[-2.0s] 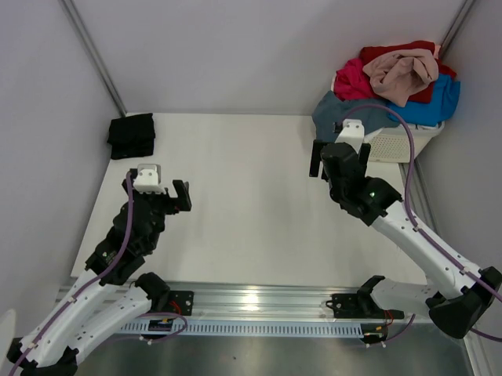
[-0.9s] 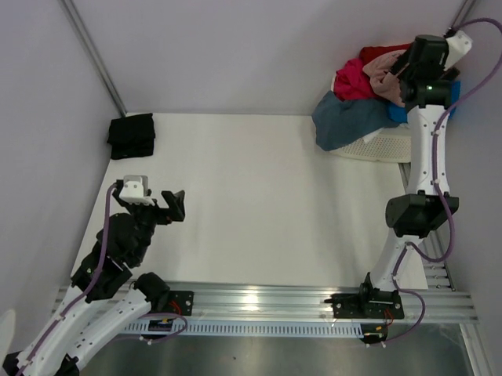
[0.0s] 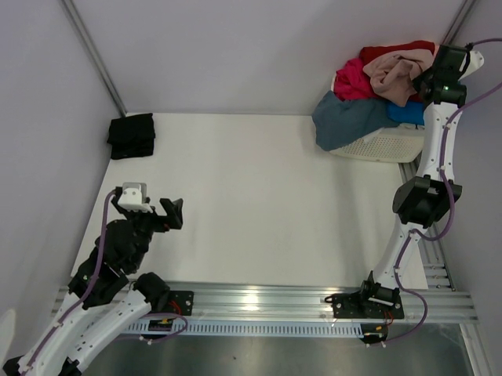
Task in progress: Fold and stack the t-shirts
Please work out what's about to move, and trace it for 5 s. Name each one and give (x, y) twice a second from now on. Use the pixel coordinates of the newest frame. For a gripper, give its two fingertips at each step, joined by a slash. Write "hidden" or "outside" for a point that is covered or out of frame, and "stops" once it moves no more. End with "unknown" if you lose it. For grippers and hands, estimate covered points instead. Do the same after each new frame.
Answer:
pink t-shirt with pixel graphic: (400, 74) (378, 78) (232, 132) (277, 208) (286, 207) stops
robot's left gripper: (151, 197)/(181, 198) (165, 191)/(194, 194) (170, 188)/(199, 191) (171, 191)/(199, 193) (193, 200)/(220, 201) (213, 198)/(240, 198) (222, 195)/(246, 196) (229, 199)/(249, 201) (231, 193)/(250, 195) (231, 193)/(248, 194) (240, 195)/(246, 196)
robot's right gripper: (421, 85)/(421, 85) (352, 62)/(352, 62) (275, 90)/(275, 90) (313, 198)/(313, 198) (307, 183)/(331, 184) (307, 180)/(333, 181) (318, 178)/(344, 180) (321, 181)/(346, 184) (323, 185)/(348, 188) stops

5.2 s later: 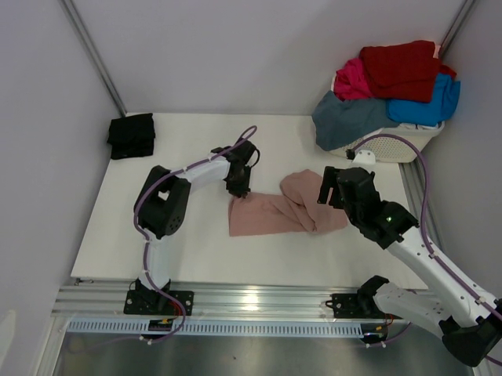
pink t-shirt with pixel graphic: (289, 207) (275, 209) (262, 211) (248, 213) (241, 221) (239, 223) (238, 216) (249, 181) (258, 162) (245, 177) (254, 159)
robot's left gripper: (242, 197)/(245, 197) (239, 198)/(239, 198) (218, 198)/(218, 198) (191, 205)/(191, 205) (173, 219)/(173, 219) (170, 227)/(170, 227) (171, 229)/(171, 229) (133, 175)/(133, 175) (146, 180)/(146, 180) (143, 179)/(143, 179) (170, 141)/(170, 141)
robot's right gripper: (322, 187)/(347, 190) (322, 191)/(347, 194) (310, 194)/(333, 196) (292, 197)/(311, 197) (279, 176)/(293, 176) (278, 178)/(291, 177) (296, 172)/(296, 172) (320, 104)/(320, 104) (361, 129)/(361, 129) (360, 126)/(360, 126) (333, 81)/(333, 81)

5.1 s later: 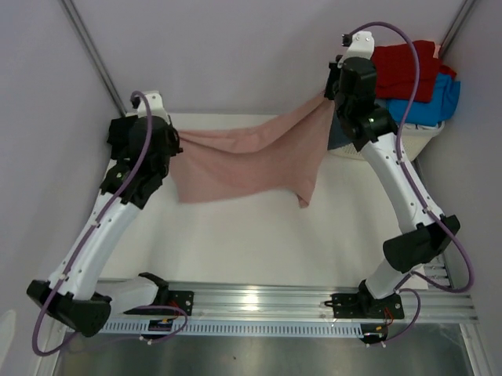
pink t-shirt with pixel graphic: (255, 157) (263, 185) (268, 222) (271, 241) stops
robot's left gripper: (167, 133)/(167, 133) (145, 178)/(145, 178) (164, 224)/(167, 224) (178, 230)/(181, 230) (178, 229)/(190, 225) (174, 224)/(186, 213) (171, 219)/(179, 209) (168, 221)/(178, 212) (170, 224)/(180, 217) (180, 216)/(180, 216) (177, 212)/(177, 212)
robot's right gripper: (336, 76)/(336, 76) (374, 149)/(374, 149) (346, 185)/(377, 192) (326, 190)/(352, 194) (316, 190)/(337, 196) (311, 174)/(329, 183) (312, 177)/(330, 187) (310, 174)/(328, 183) (308, 173)/(326, 183) (308, 173)/(326, 183) (314, 167)/(332, 177)

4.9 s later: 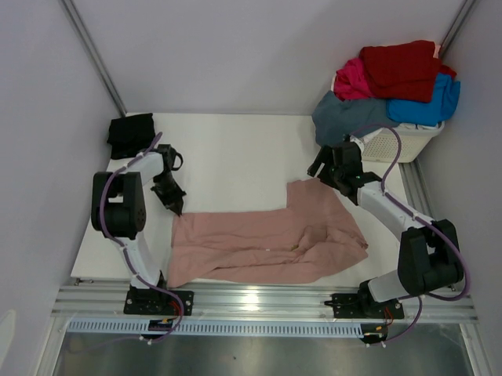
pink t-shirt with pixel graphic: (271, 240) (270, 239) (270, 239) (270, 240) (269, 240) (271, 215) (285, 157) (273, 168) (253, 187) (275, 214) (256, 222)
robot's left gripper: (180, 215)/(180, 215) (175, 214)/(175, 214) (175, 215)/(175, 215) (175, 213)/(175, 213) (175, 212)/(175, 212) (165, 176)/(165, 176) (140, 142)/(140, 142) (113, 149)/(113, 149) (104, 162)/(104, 162) (60, 194)/(60, 194) (72, 165)/(72, 165)
robot's right gripper: (310, 169)/(329, 179) (317, 170)/(335, 180) (318, 171)/(336, 179) (324, 177)/(327, 179) (319, 179)/(319, 179) (337, 123)/(337, 123) (398, 82)/(398, 82) (420, 77)/(420, 77) (371, 97)/(371, 97) outside (433, 129)/(433, 129)

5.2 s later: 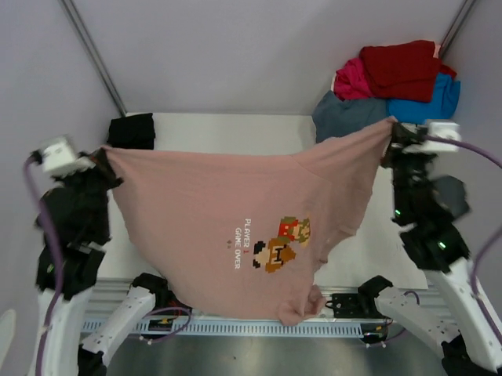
pink t-shirt with pixel graphic: (243, 222) (253, 208) (245, 210) (246, 212) (247, 211) (245, 206) (242, 197) (239, 181) (238, 172) (239, 183) (240, 195)
robot's left gripper: (102, 147)/(102, 147) (156, 152)/(156, 152) (150, 150)/(150, 150) (147, 165)/(147, 165) (145, 166)/(145, 166) (149, 143)/(149, 143) (150, 133)/(150, 133) (136, 117)/(136, 117) (138, 120)/(138, 120) (134, 142)/(134, 142) (143, 163)/(143, 163)
robot's right gripper: (394, 122)/(394, 122) (338, 118)/(338, 118) (332, 128)/(332, 128) (343, 129)/(343, 129) (349, 138)/(349, 138) (341, 113)/(341, 113) (331, 111)/(331, 111) (331, 86)/(331, 86) (328, 96)/(328, 96) (320, 116)/(320, 116) (320, 138)/(320, 138)

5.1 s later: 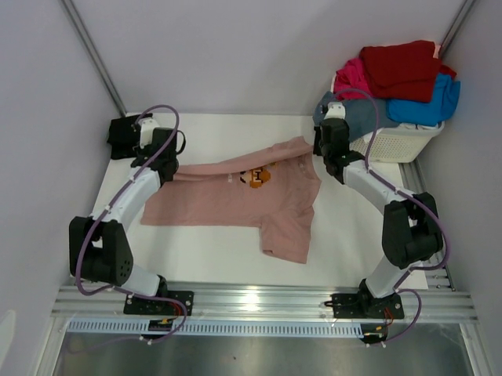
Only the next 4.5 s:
robot's left gripper: (144, 165)/(144, 165) (144, 180)/(144, 180) (143, 192)/(143, 192) (147, 193)/(147, 193) (145, 122)/(145, 122) (140, 172)/(140, 172) (145, 178)/(145, 178) (145, 187)/(145, 187) (135, 188)/(147, 180) (161, 203)/(168, 197)
robot's right gripper: (321, 141)/(321, 141) (322, 164)/(322, 164) (318, 171)/(318, 171) (318, 173)/(318, 173) (312, 177)/(312, 177) (313, 178)/(313, 178) (311, 175)/(311, 175) (315, 184)/(315, 184) (306, 177)/(331, 179) (293, 195)/(317, 197)

